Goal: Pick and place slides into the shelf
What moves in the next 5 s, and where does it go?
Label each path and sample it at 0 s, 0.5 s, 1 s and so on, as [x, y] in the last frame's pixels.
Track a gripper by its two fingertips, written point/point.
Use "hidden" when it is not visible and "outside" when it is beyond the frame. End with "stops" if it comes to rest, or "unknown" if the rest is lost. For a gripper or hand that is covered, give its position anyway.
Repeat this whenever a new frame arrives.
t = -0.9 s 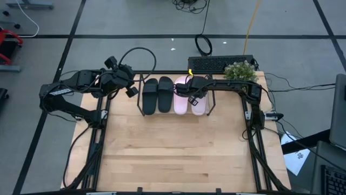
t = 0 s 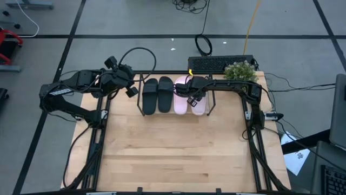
robot's left gripper: [131, 68]/[135, 74] [131, 68]/[135, 74] [131, 68]/[135, 74] [124, 66]/[128, 71] [110, 77]/[113, 83] [122, 94]/[123, 99] [129, 107]/[128, 112] [134, 117]/[133, 123] [137, 120]/[136, 126] [136, 118]/[137, 122] [136, 117]/[137, 122]
robot's right gripper: [200, 94]/[204, 90] [200, 95]/[203, 90] [194, 89]/[199, 85] [189, 74]/[193, 69] [210, 75]/[214, 70] [219, 95]/[219, 89] [228, 103]/[226, 97] [224, 108]/[223, 103] [220, 112]/[218, 107] [221, 114]/[219, 109] [217, 118]/[215, 113]

